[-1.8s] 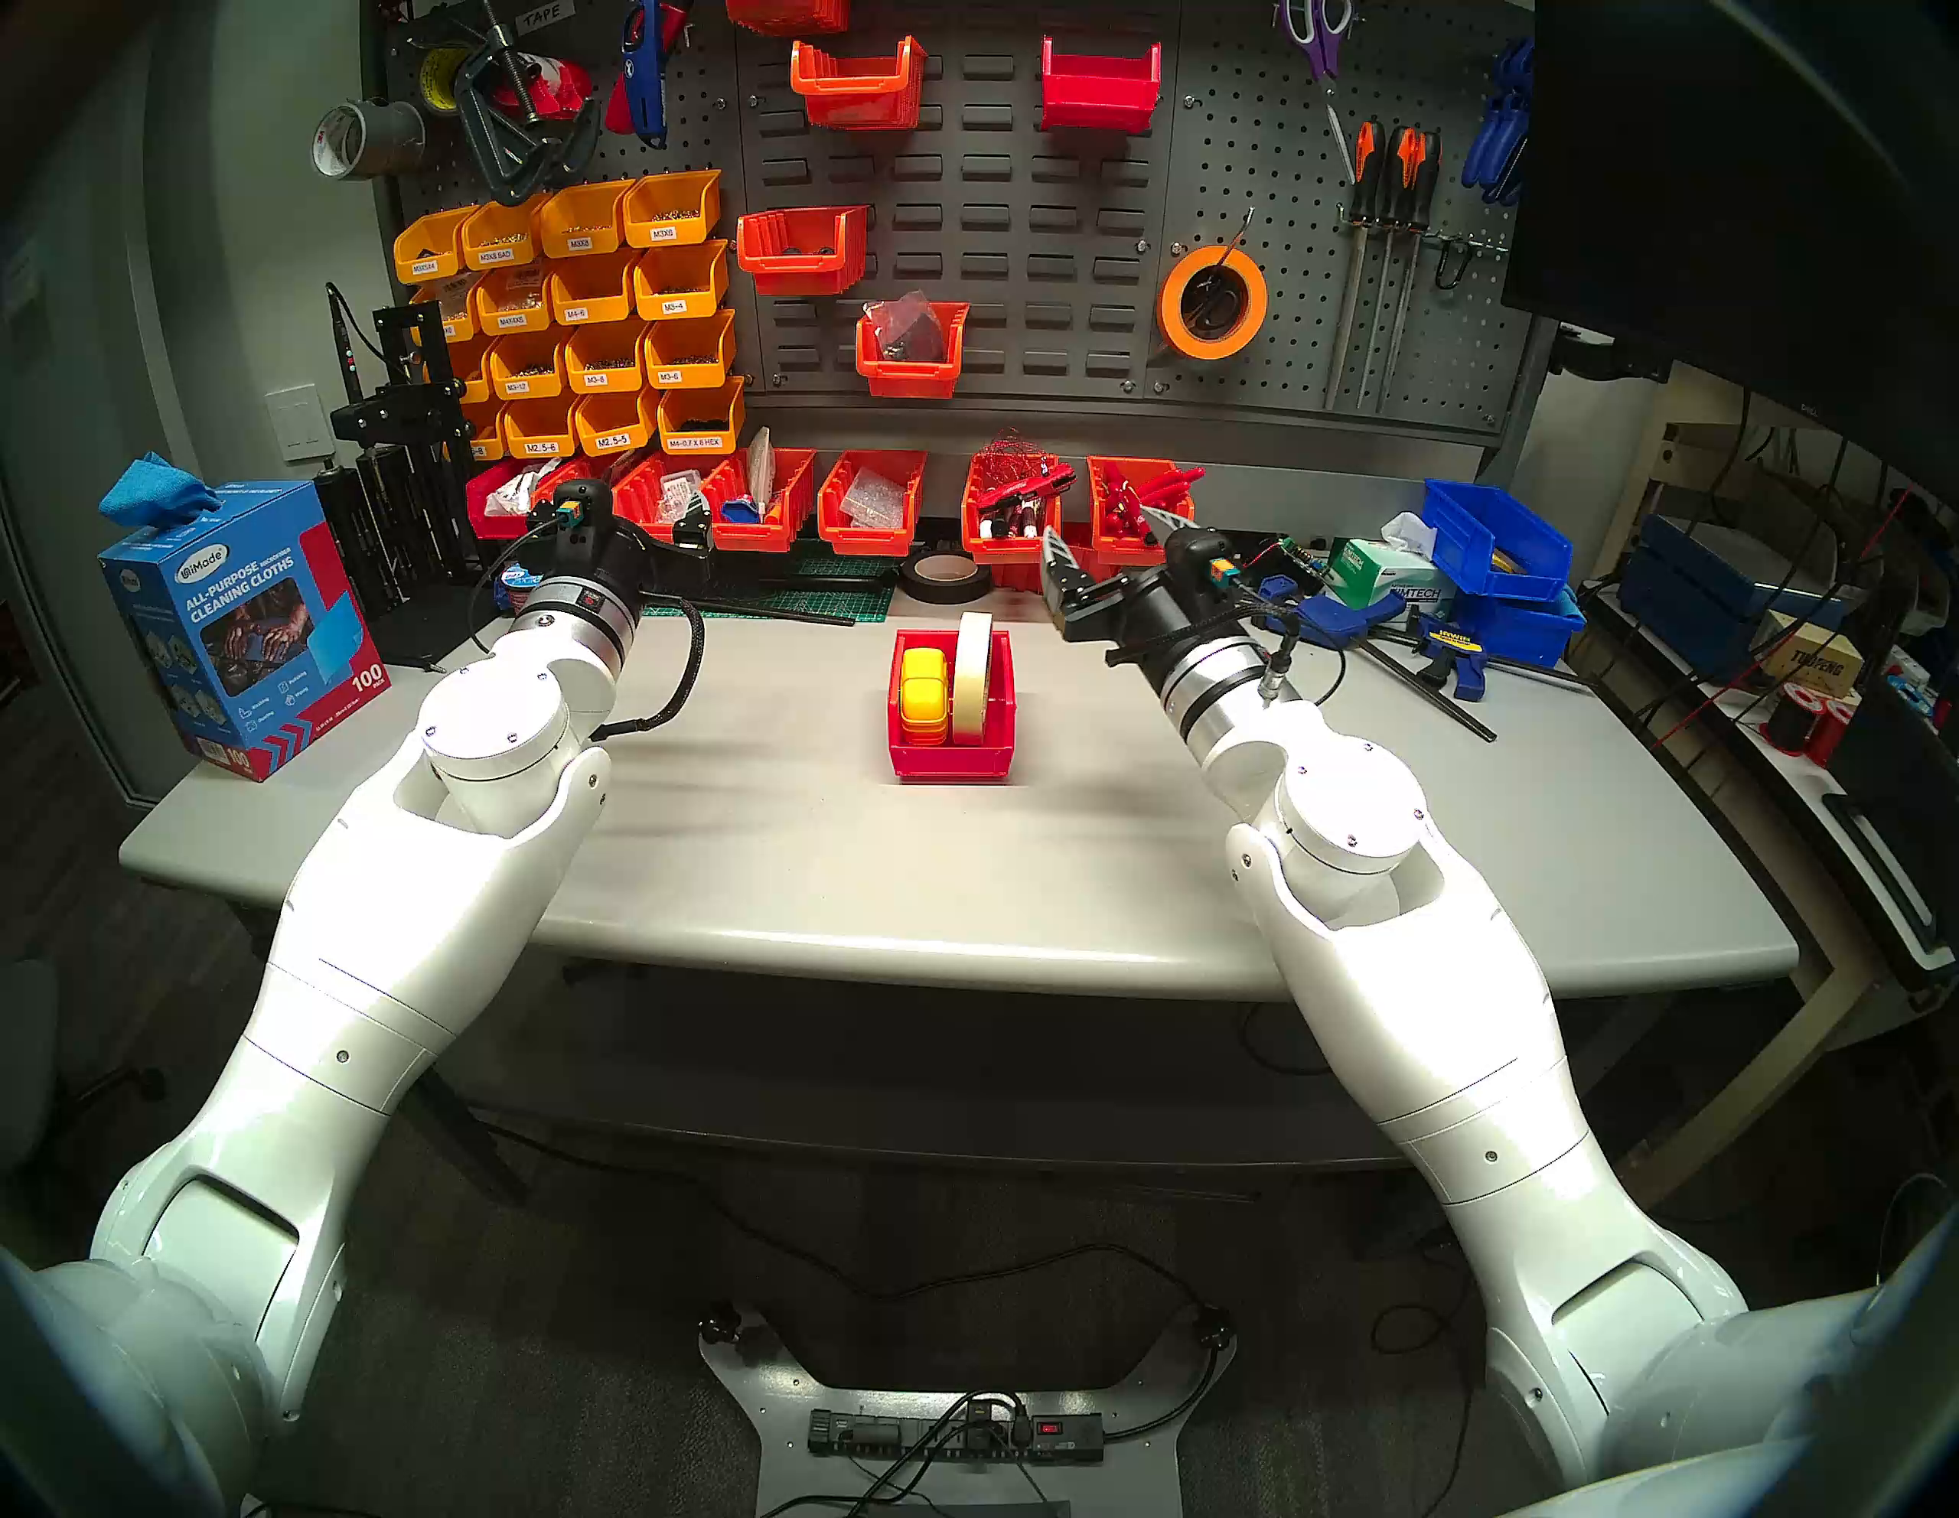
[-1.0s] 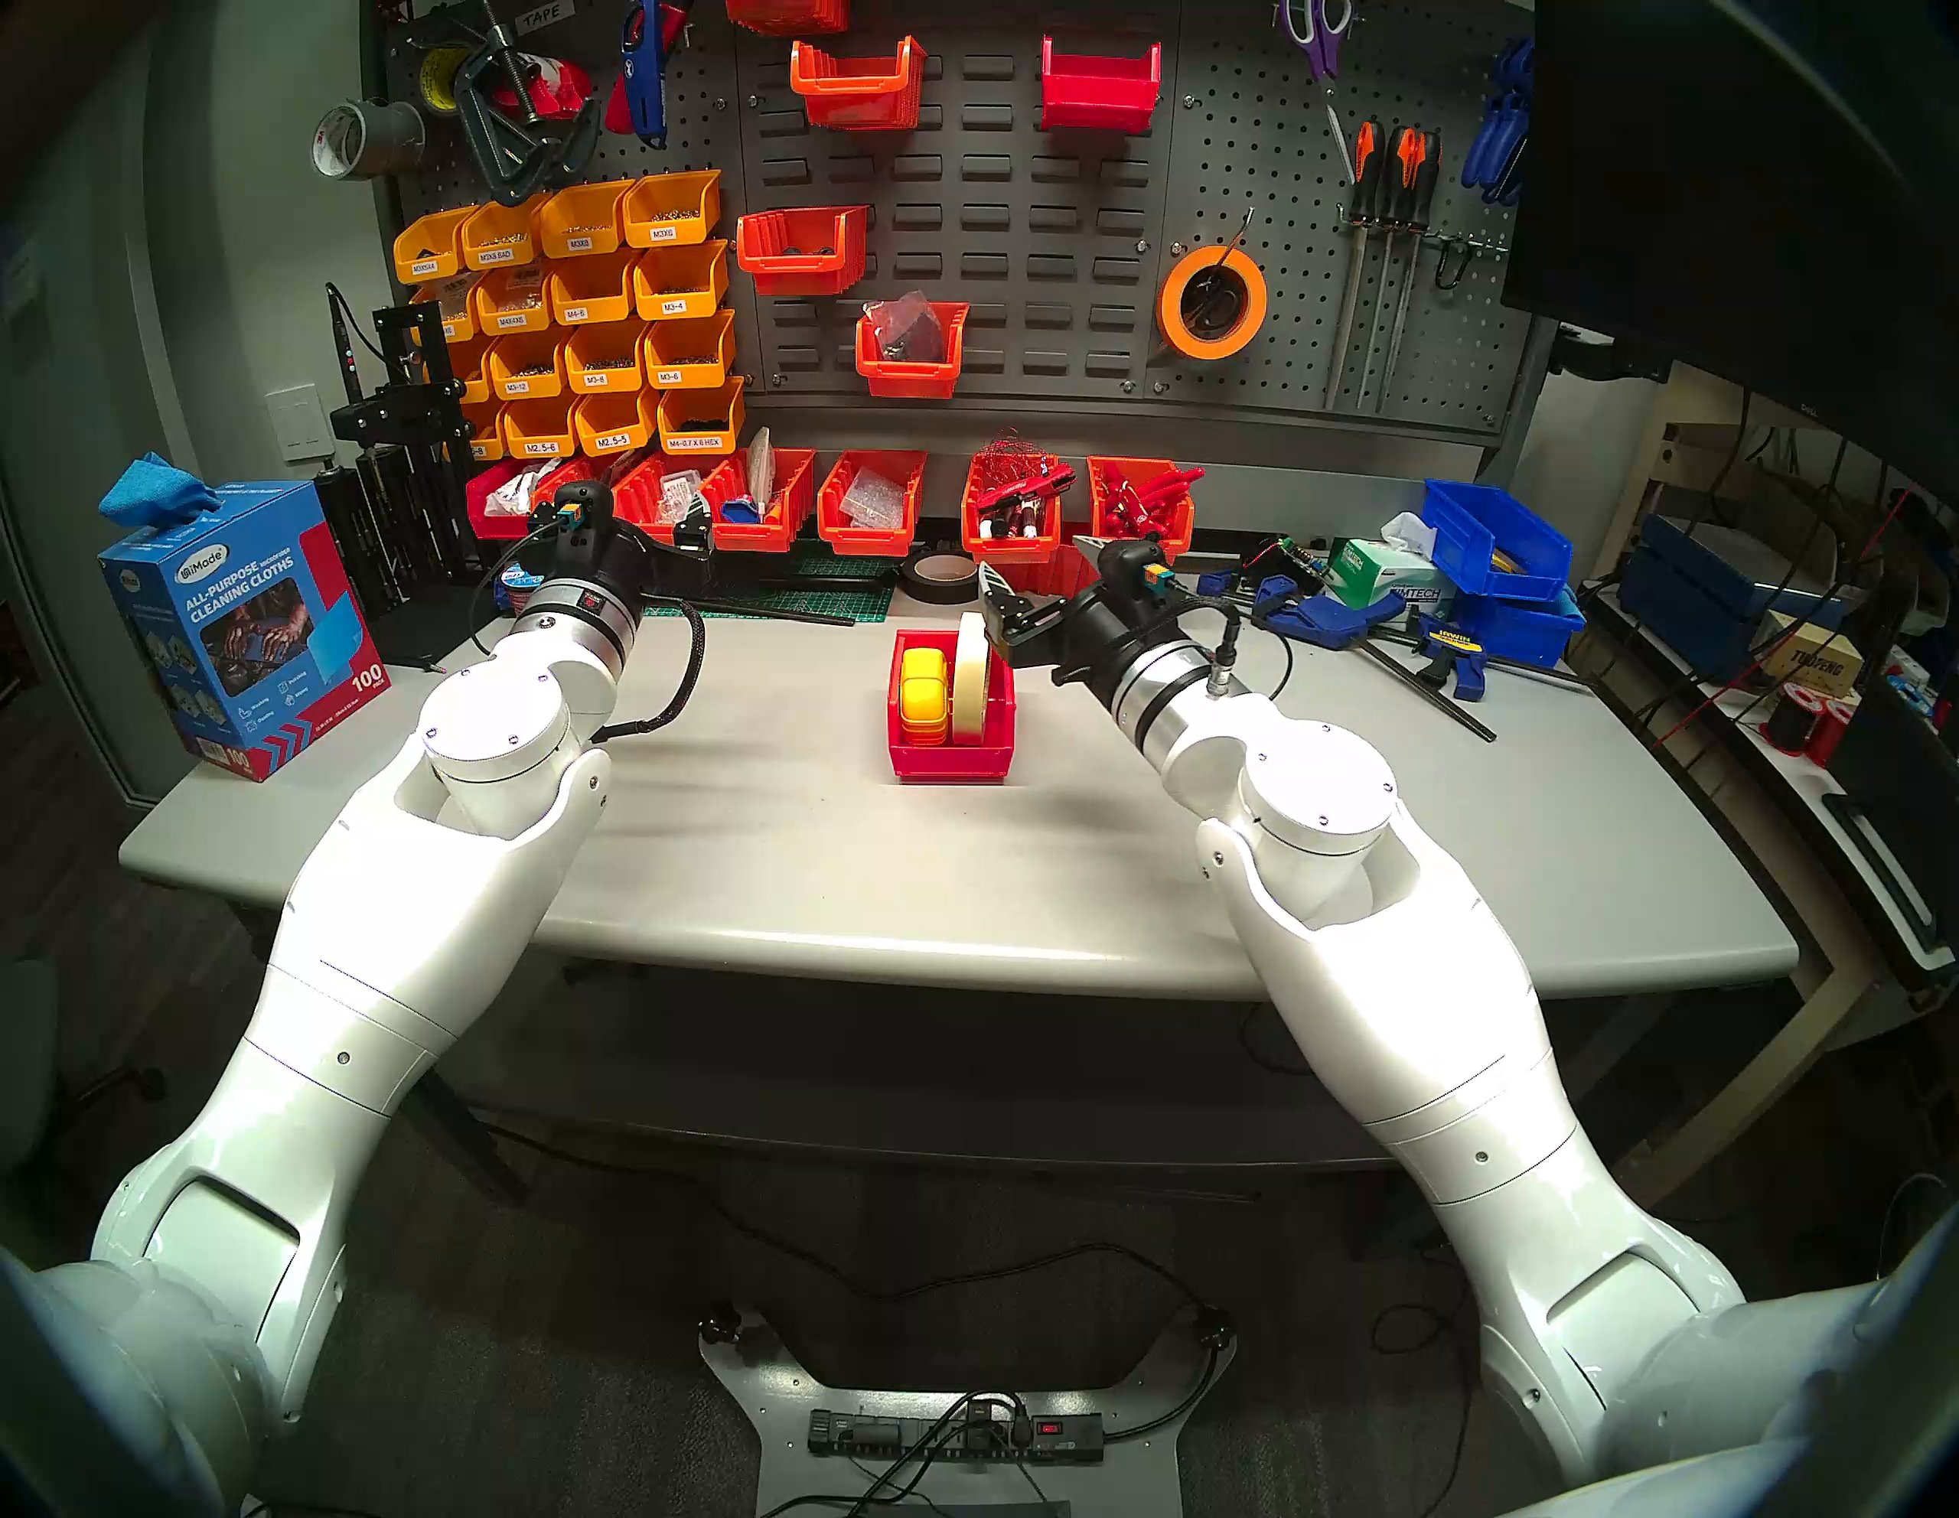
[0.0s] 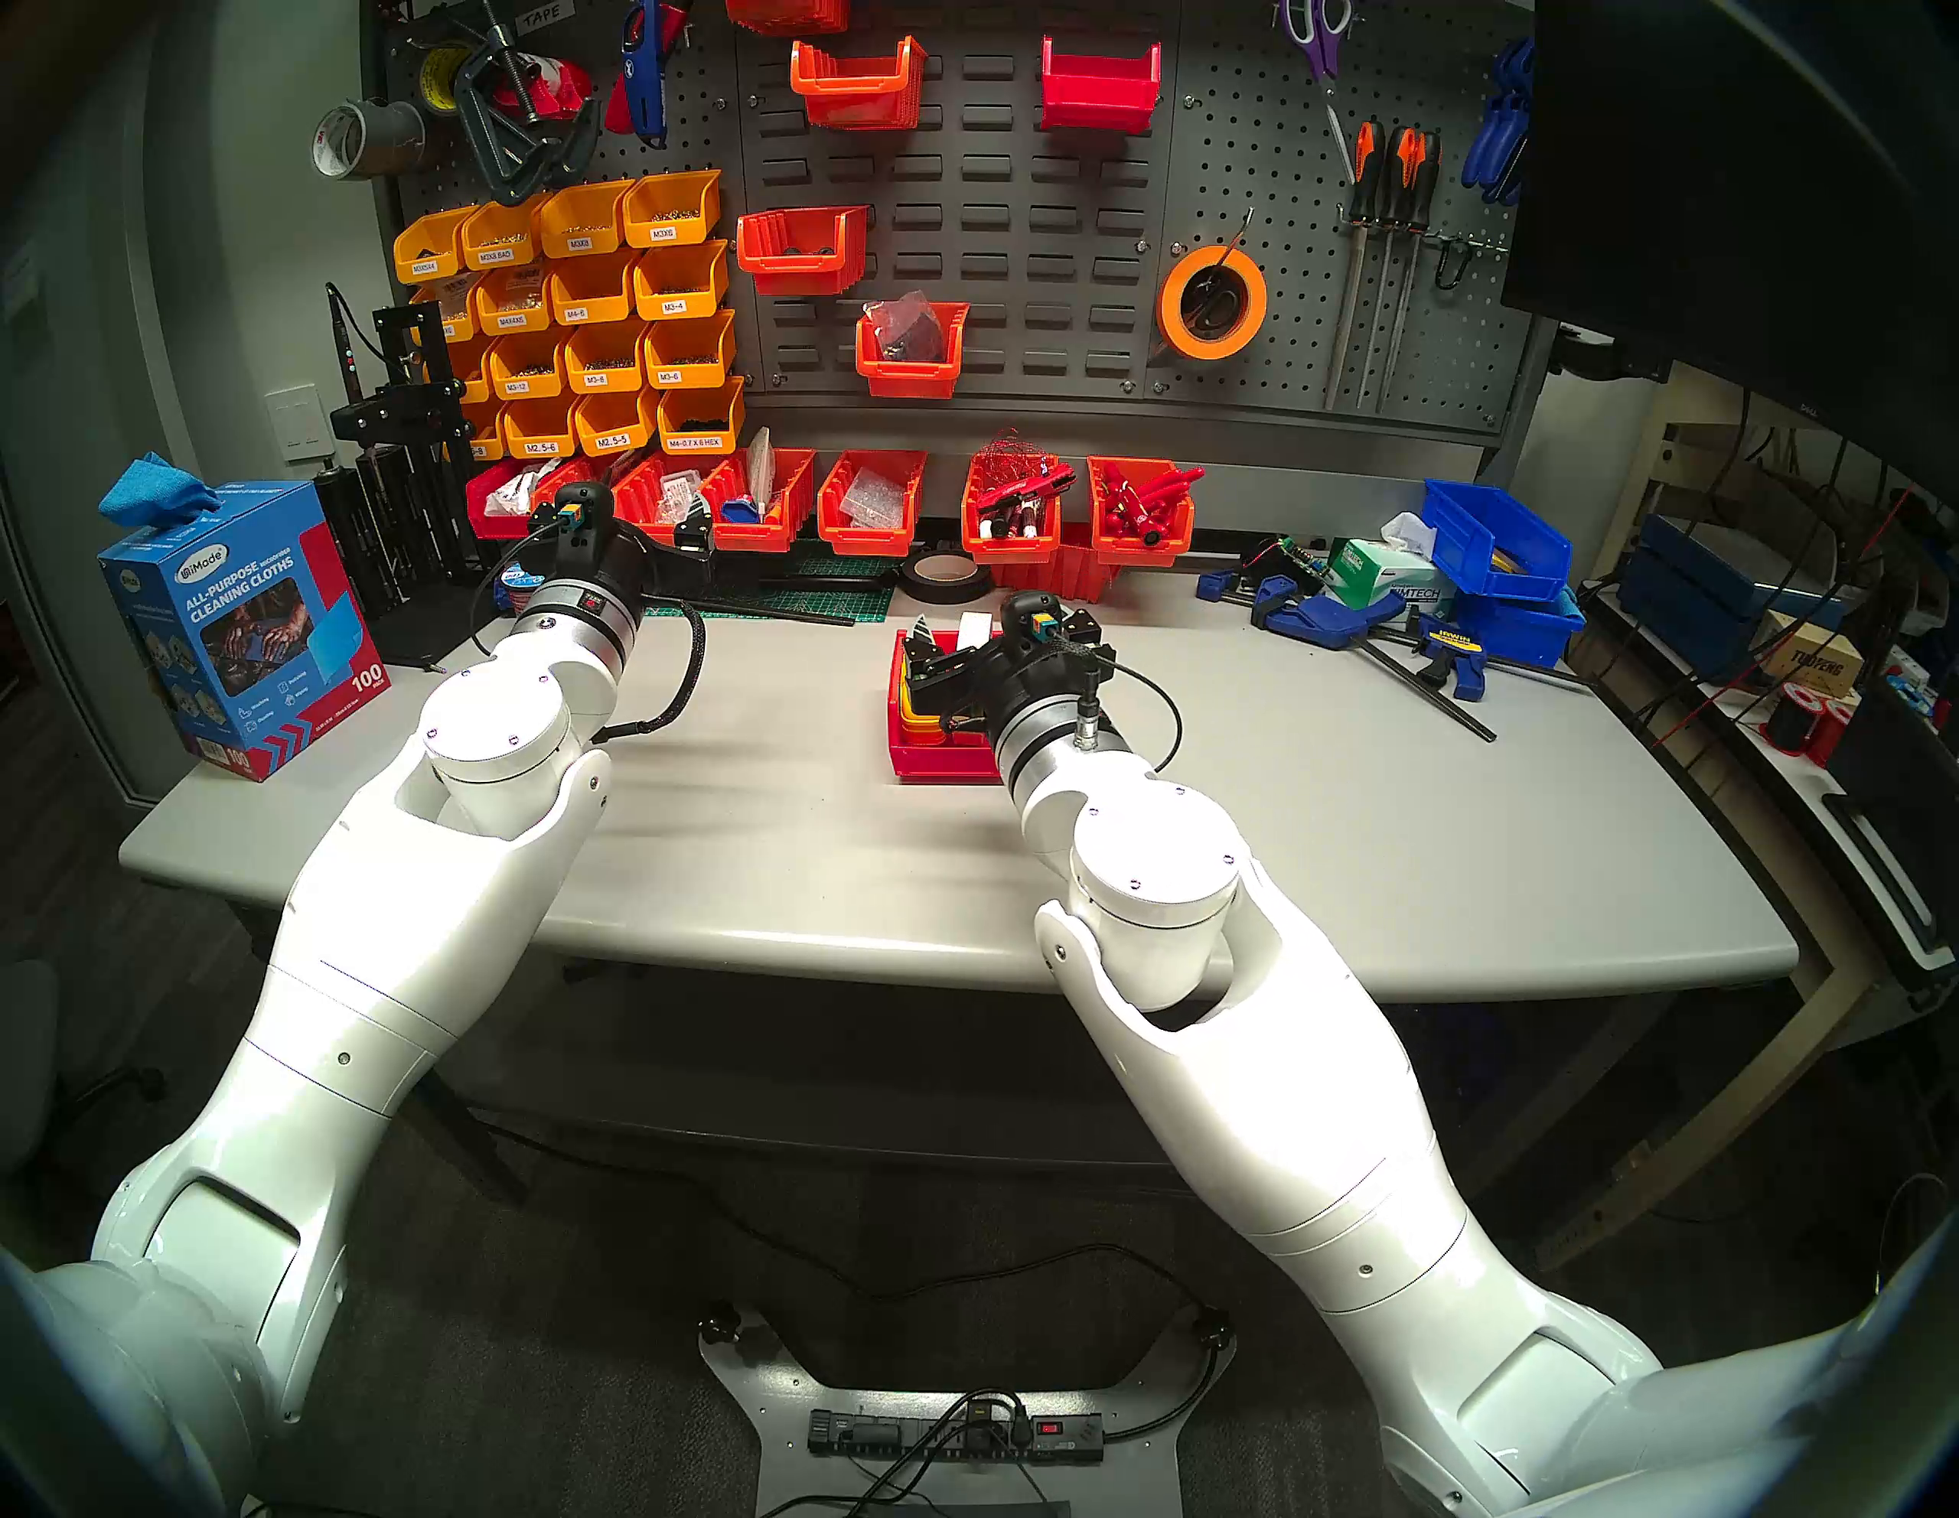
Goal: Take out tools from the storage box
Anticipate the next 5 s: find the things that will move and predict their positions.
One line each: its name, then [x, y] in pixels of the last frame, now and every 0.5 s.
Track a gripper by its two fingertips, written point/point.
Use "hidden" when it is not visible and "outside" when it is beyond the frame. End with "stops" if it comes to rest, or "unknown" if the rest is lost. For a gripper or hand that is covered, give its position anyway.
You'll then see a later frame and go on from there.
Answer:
robot's right gripper: [1039, 625]/[939, 641] [1033, 643]/[932, 655] [1023, 668]/[925, 678] [1026, 653]/[931, 662] [1028, 643]/[933, 652] [1023, 637]/[929, 646] [1021, 631]/[928, 640] [1013, 626]/[943, 631] [1007, 625]/[966, 628] [995, 623]/[969, 626] [983, 588]/[957, 593]

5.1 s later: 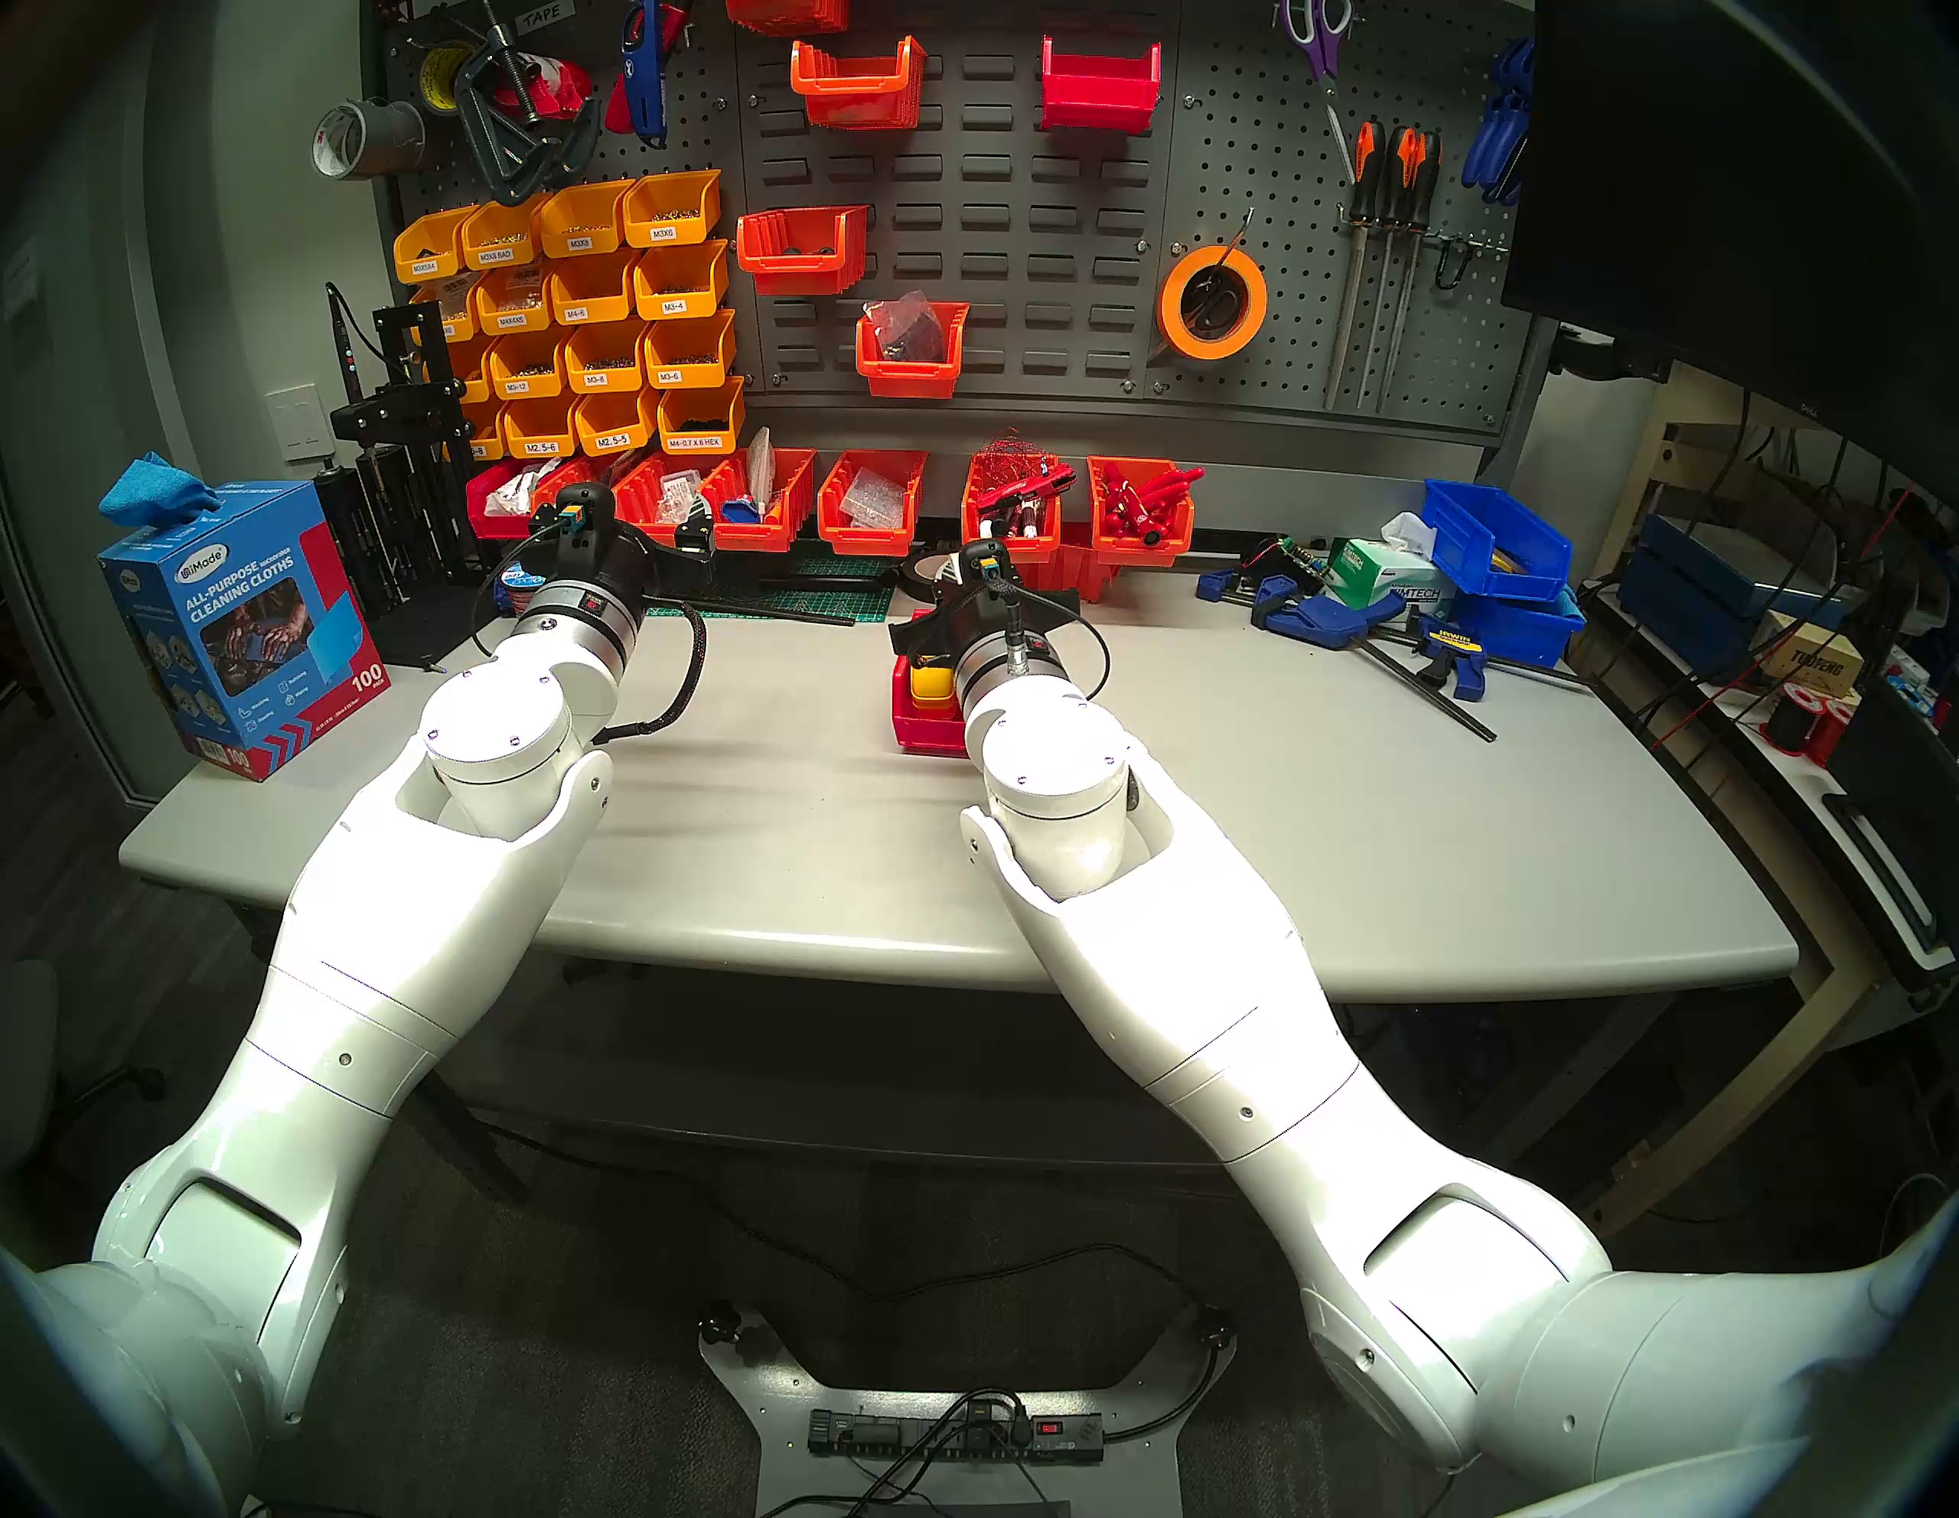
masking tape roll: hidden hidden hidden hidden hidden [1116, 688] [1134, 706] [1126, 713] [1117, 711] [1114, 722] [1099, 750]
robot's right gripper: [985, 578]/[959, 583] [1031, 505]/[1004, 508] [1109, 515]/[1081, 515] [1132, 599]/[1105, 596] [1138, 651]/[1113, 646] [1150, 659]/[1125, 653] [1163, 708]/[1121, 701] [1172, 717]/[1083, 706] [1155, 719]/[1064, 718] [1189, 707]/[1092, 712] [1177, 700]/[1079, 709]

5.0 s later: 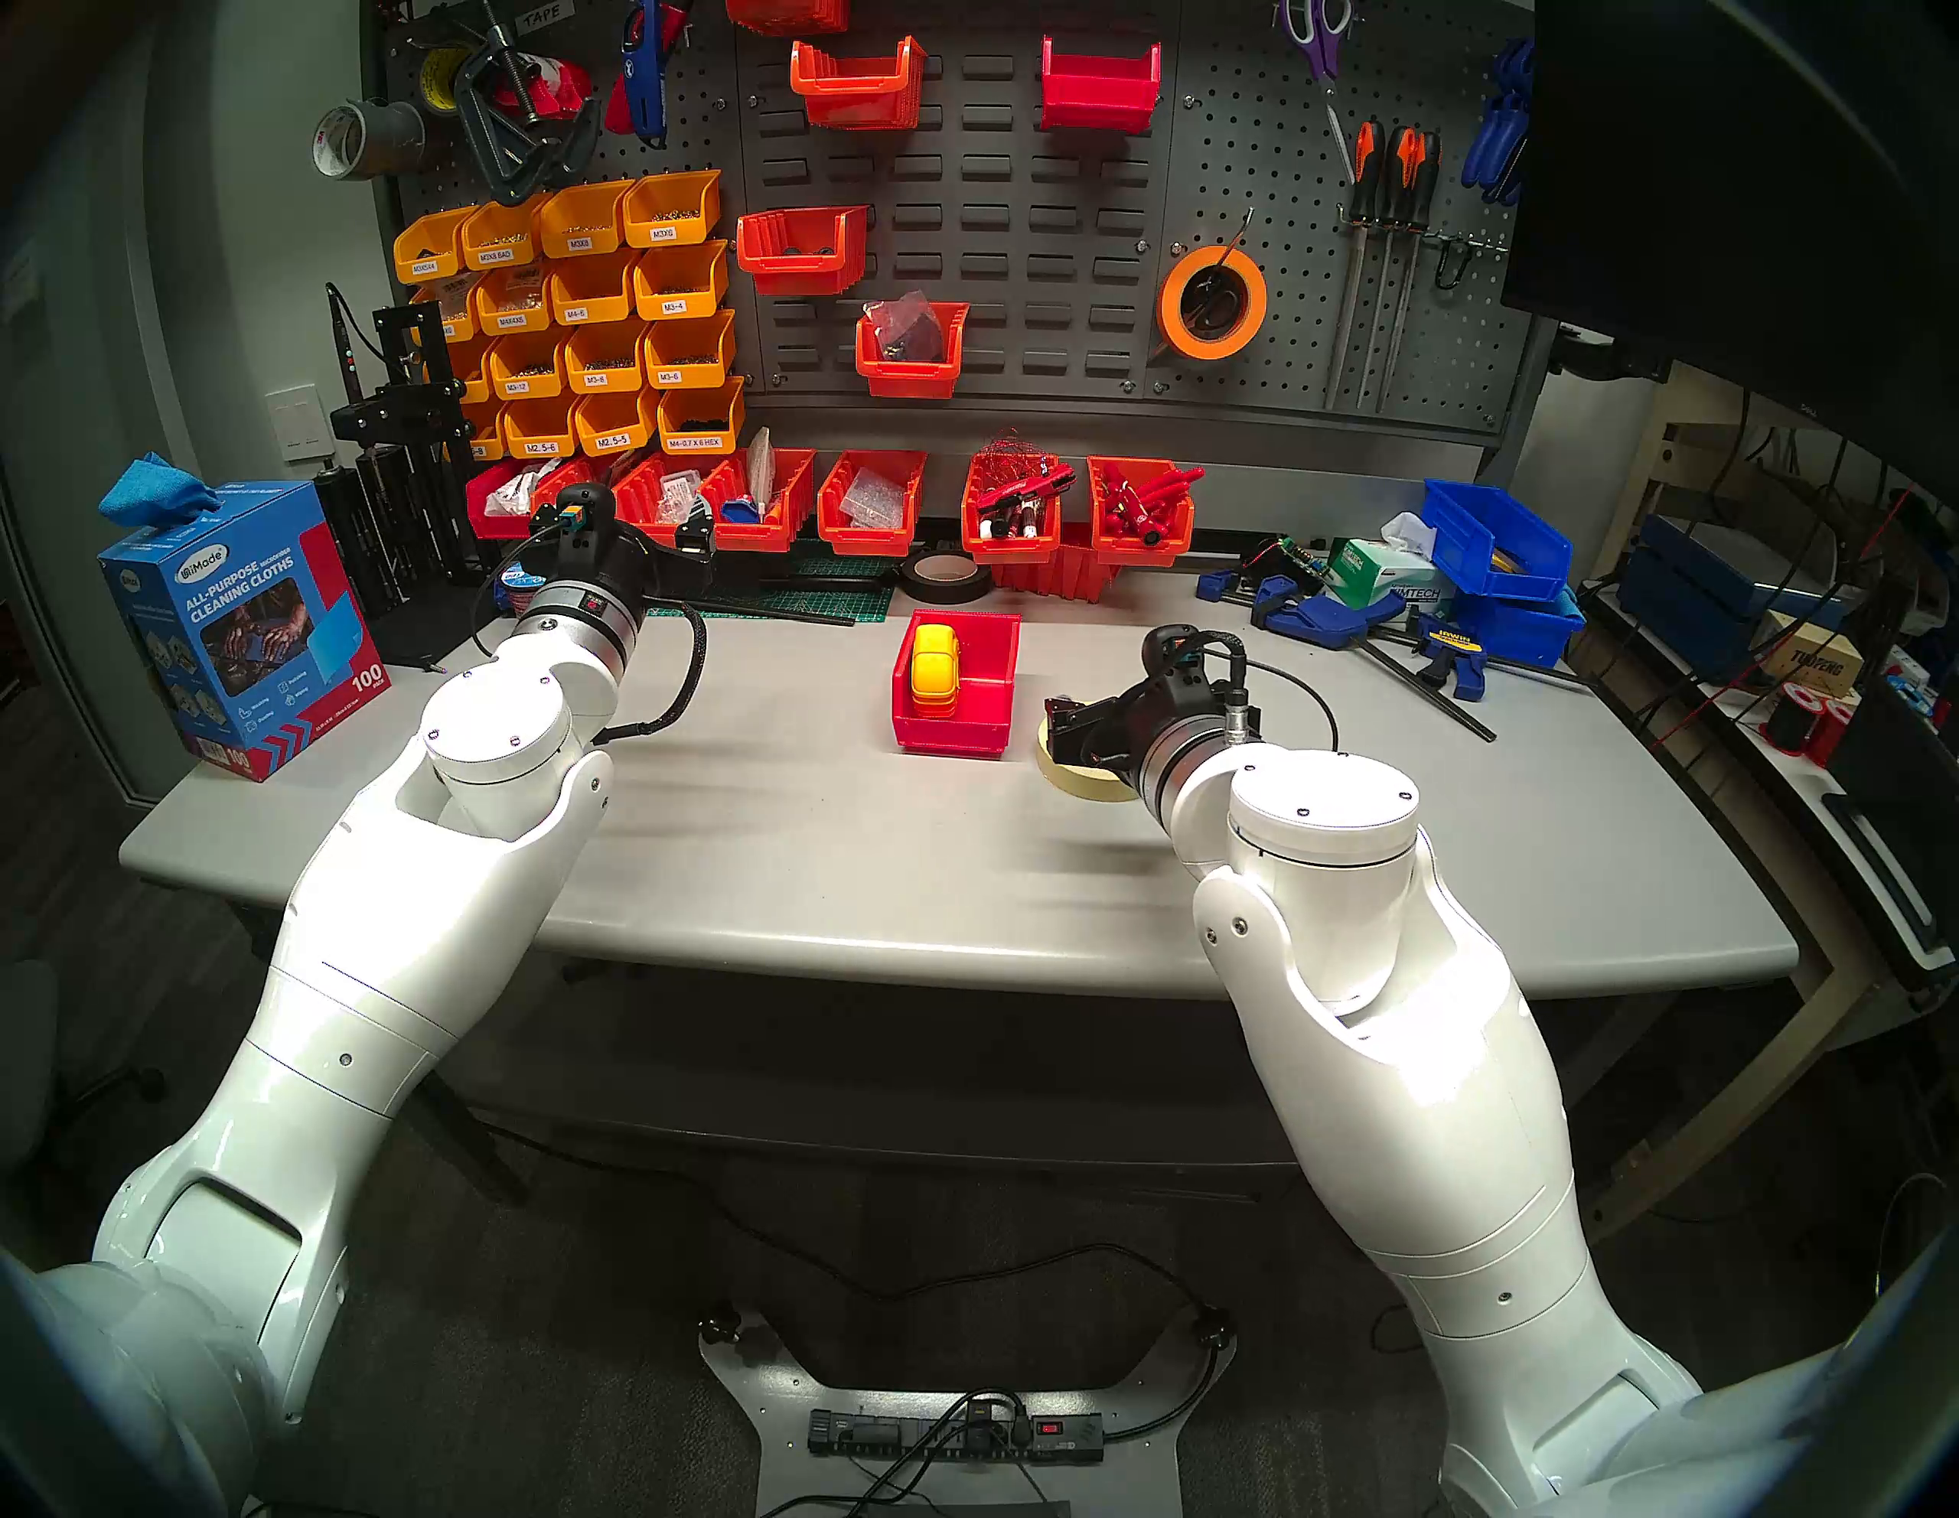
robot's right gripper: [1177, 700]/[1079, 709] [1147, 660]/[1051, 677] [1100, 610]/[1005, 635] [1067, 585]/[973, 611] [1050, 574]/[956, 597] [1018, 592]/[925, 616] [996, 608]/[907, 631] [990, 600]/[900, 621] [1001, 618]/[912, 634] [1000, 631]/[912, 646] [991, 631]/[904, 647]

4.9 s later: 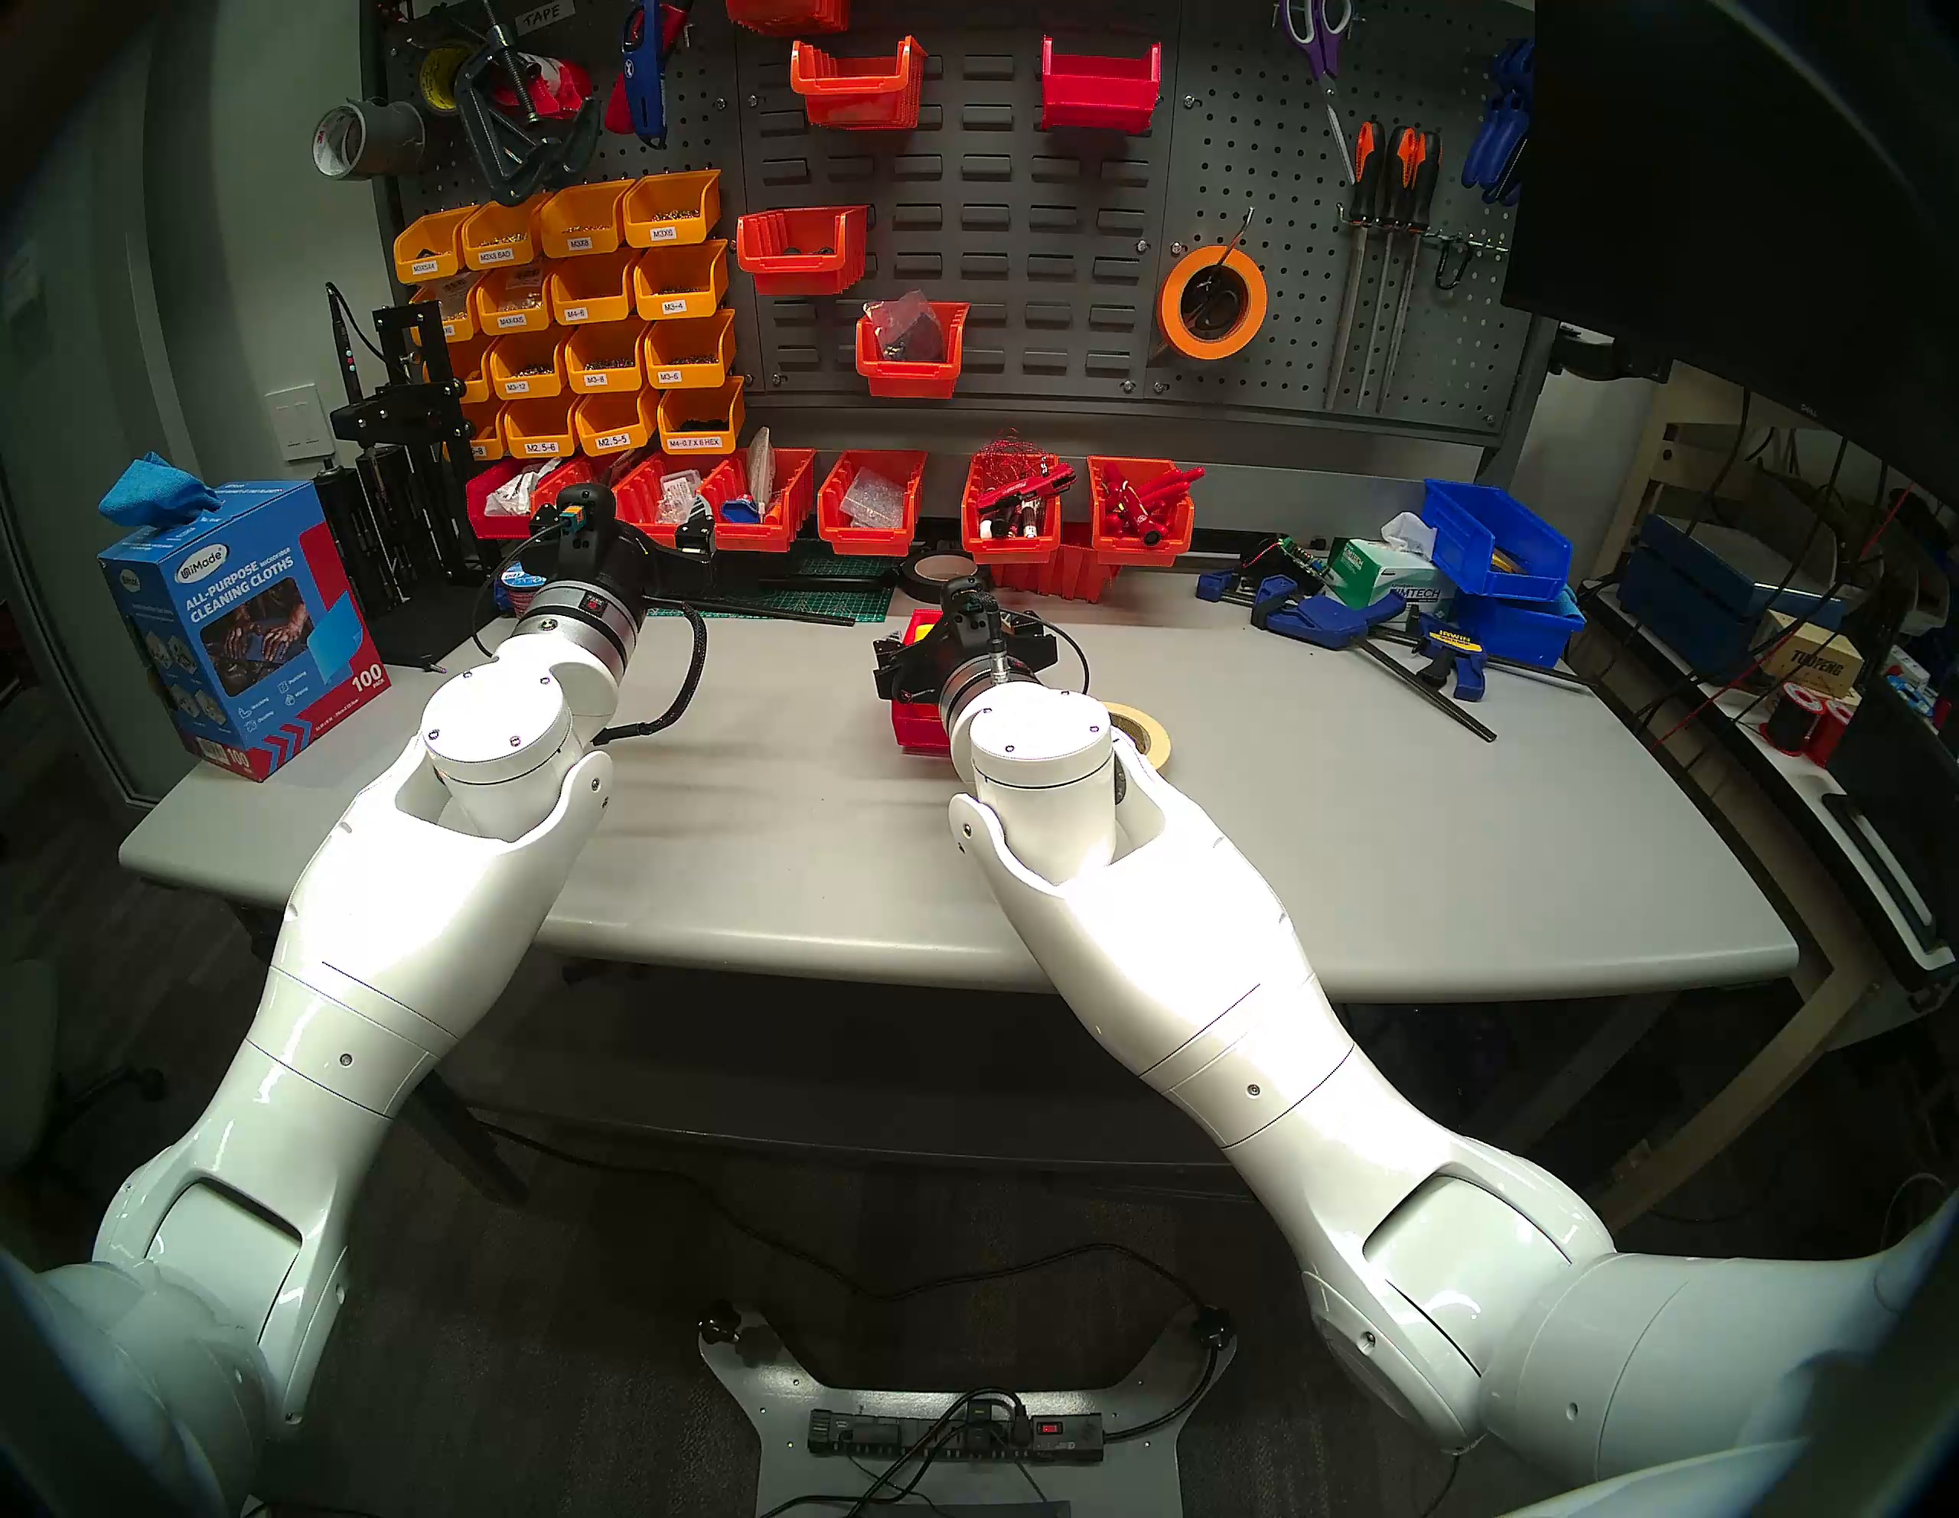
yellow tape measure: [934, 664] hidden hidden hidden hidden hidden hidden [976, 686] stops
robot's right gripper: [995, 630]/[908, 646] [985, 628]/[899, 646] [983, 624]/[899, 644] [975, 627]/[912, 641] [964, 630]/[931, 638] [964, 630]/[942, 635] [952, 618]/[950, 618] [962, 605]/[960, 605] [1023, 592]/[1020, 592] [1052, 605]/[1049, 606] [1055, 627]/[1052, 627]

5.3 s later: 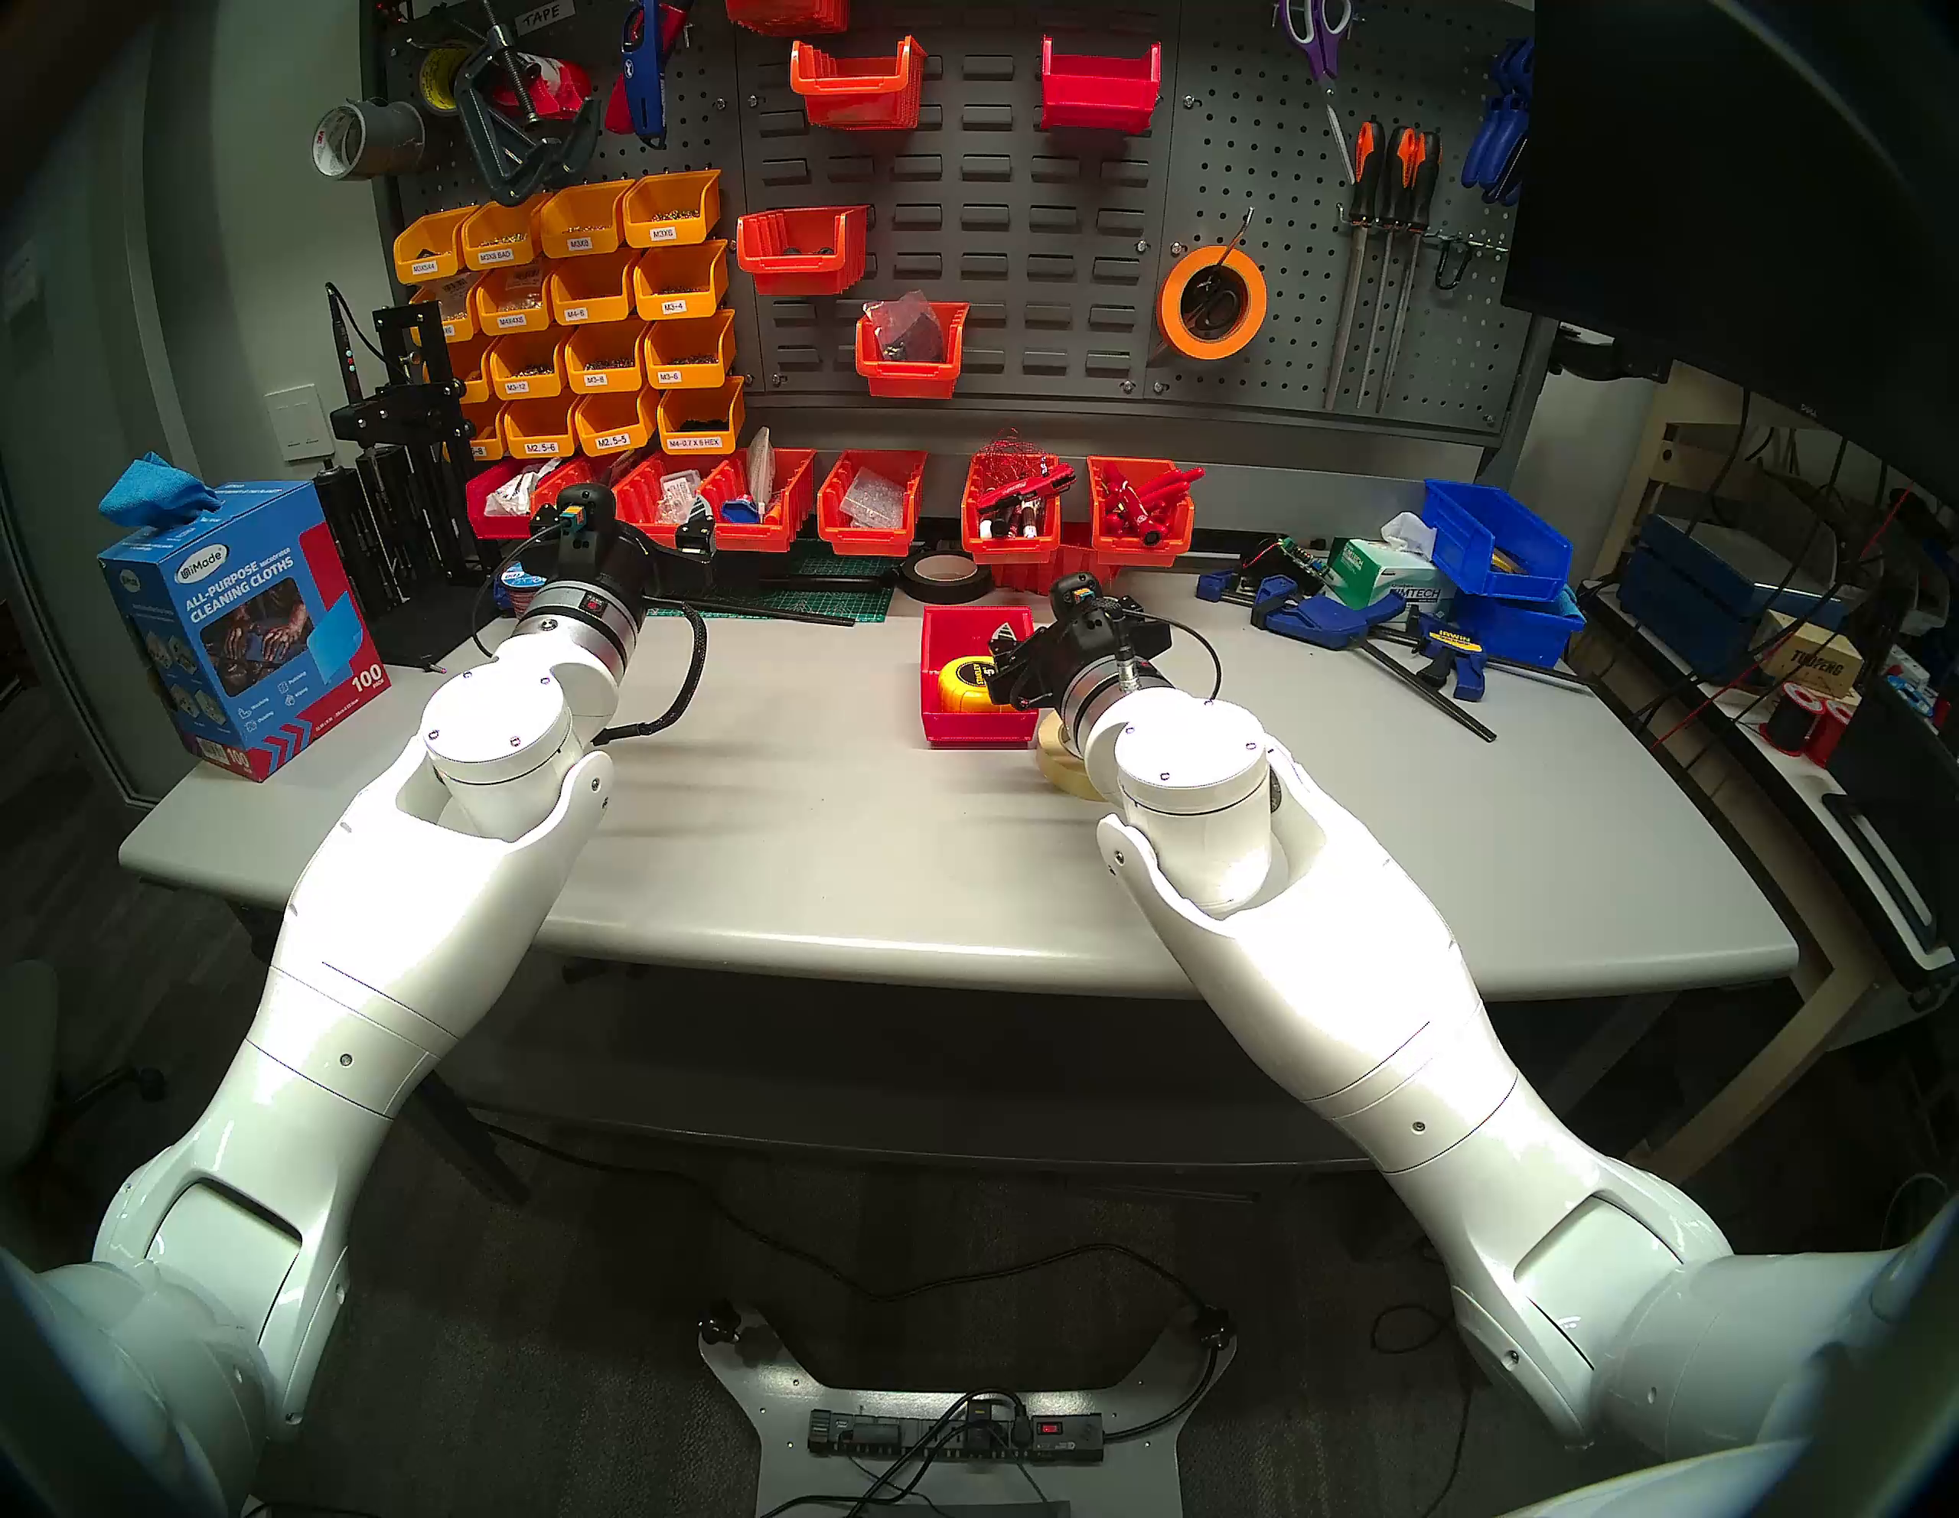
red storage bin: [979, 676] [979, 676] [979, 676] [979, 676] [978, 676] [976, 676] [963, 674] [944, 672] [915, 670] [912, 713] [912, 713]
yellow tape measure: [976, 686] [976, 686] [976, 686] [976, 686] [976, 684] [976, 682] [967, 682] [950, 682] [921, 682] [924, 713] [927, 716]
robot's right gripper: [1088, 620]/[1026, 639] [1073, 630]/[1035, 641] [1082, 633]/[1021, 650] [1077, 644]/[1020, 659] [1075, 655]/[1019, 669] [1049, 662]/[1033, 666] [1039, 664]/[1036, 664] [1015, 651]/[1012, 652] [982, 651]/[980, 653] [965, 695]/[965, 698] [977, 651]/[977, 654]

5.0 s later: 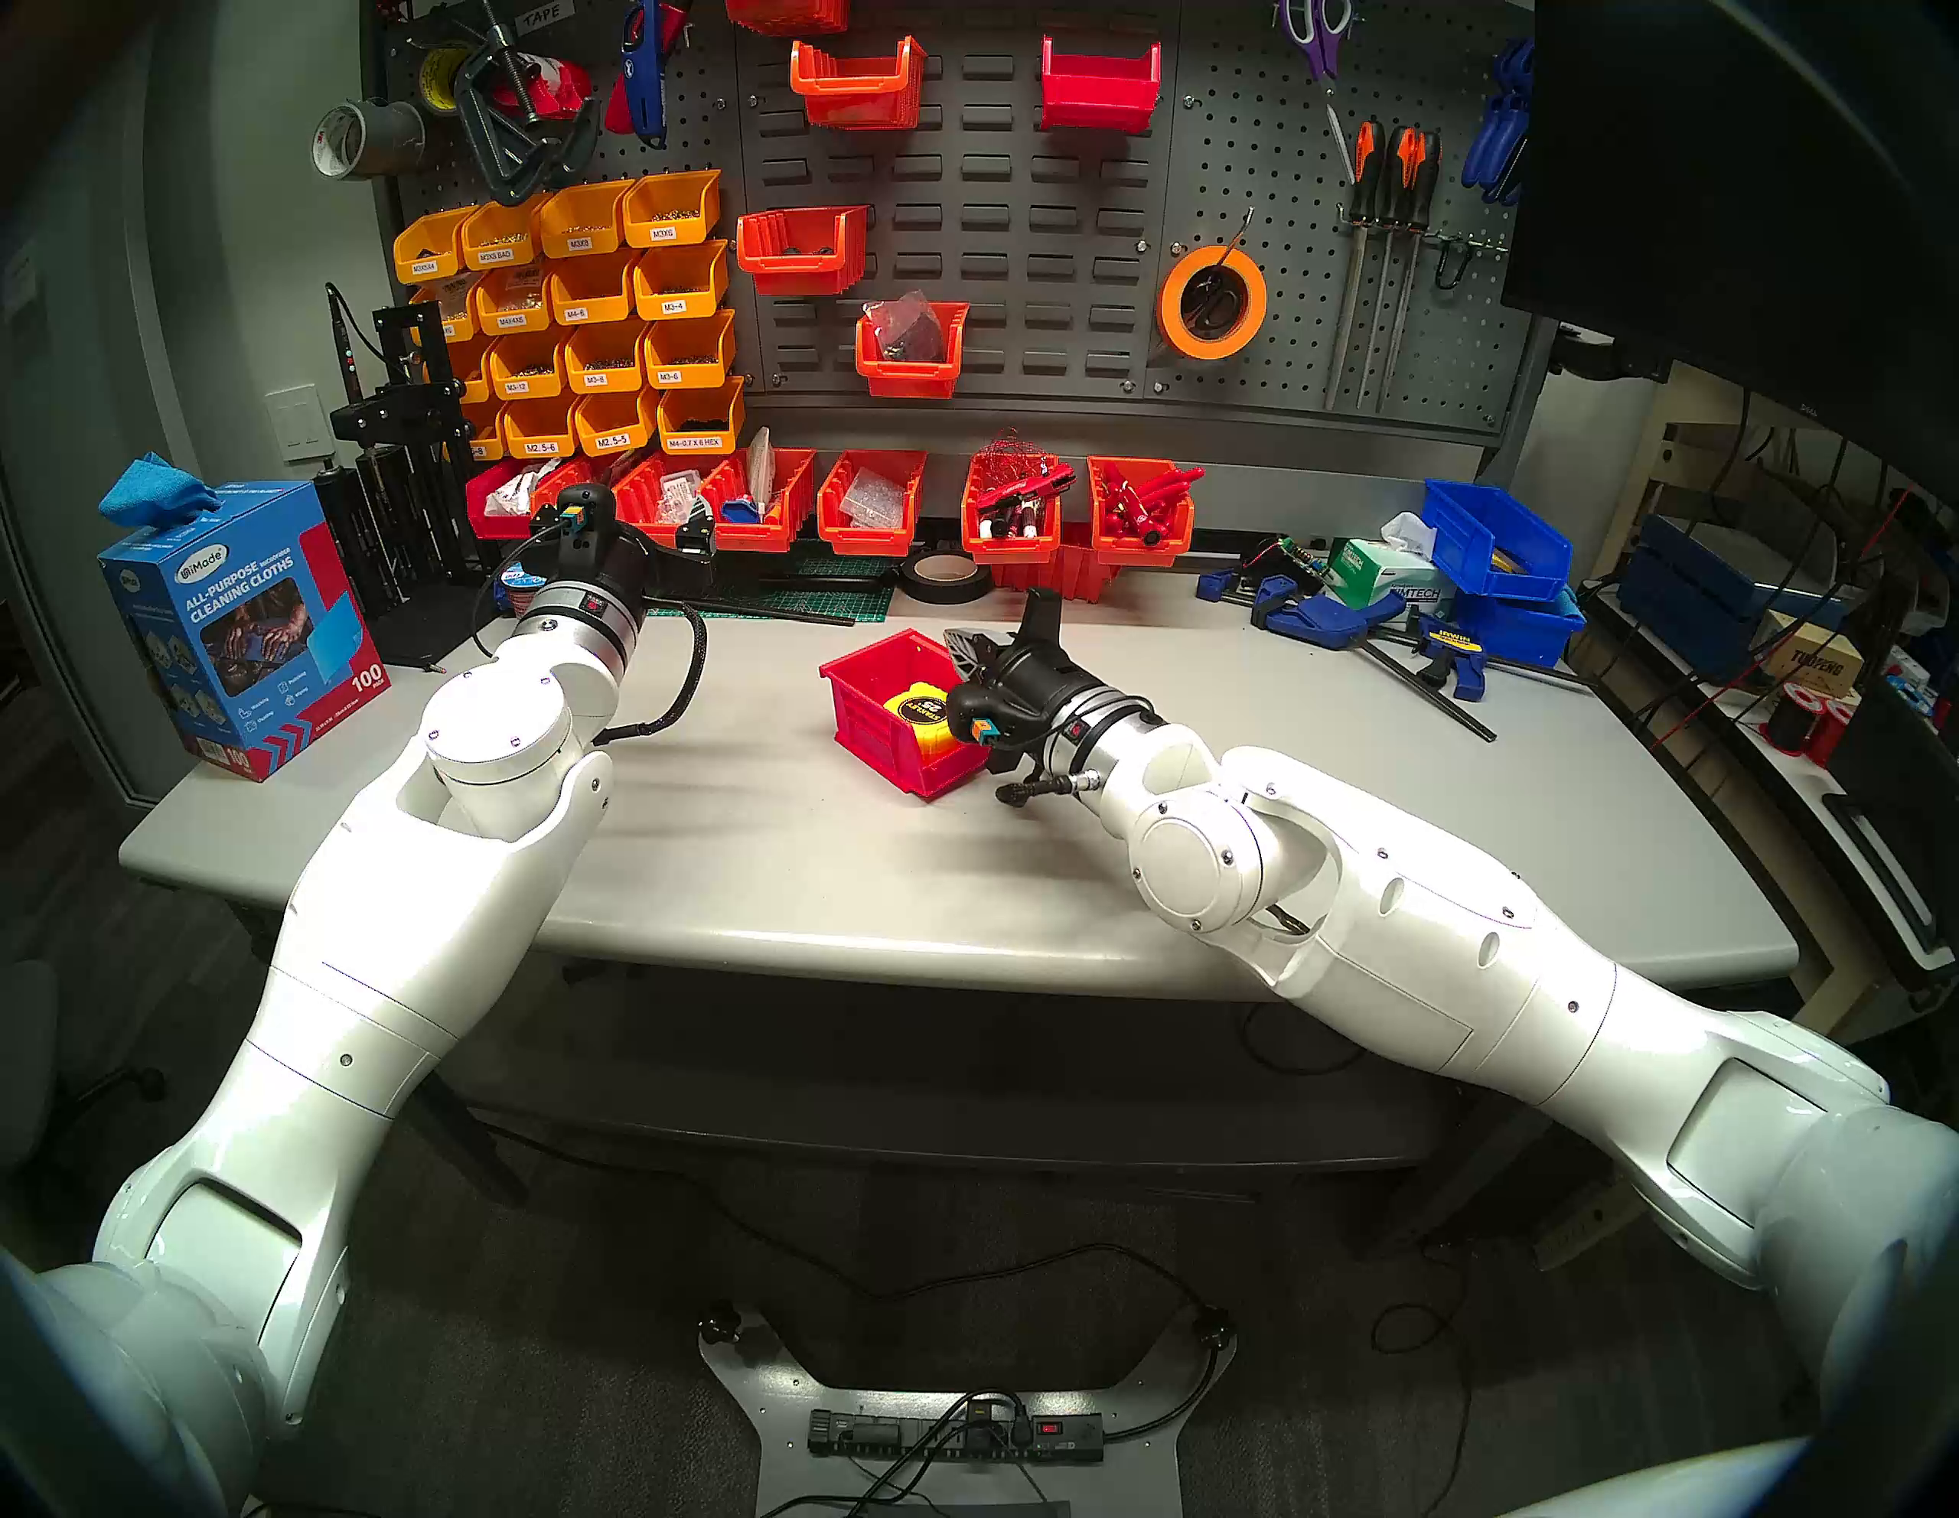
red storage bin: [912, 713] [912, 713] [912, 713] [912, 713] [912, 713] [912, 712] [914, 708] [919, 703] [924, 698] [937, 698] [939, 675]
yellow tape measure: [927, 716] [931, 716] [931, 716] [931, 716] [931, 716] [931, 715] [932, 712] [934, 708] [937, 704] [946, 701] [951, 678]
robot's right gripper: [977, 651]/[977, 654] [1006, 614]/[993, 631] [1053, 640]/[1006, 668] [1042, 657]/[998, 679] [1036, 664]/[1001, 680] [1030, 666]/[999, 681] [1029, 662]/[999, 676] [1038, 678]/[993, 701] [1024, 691]/[997, 704] [1018, 697]/[1017, 699] [1022, 667]/[1020, 669]

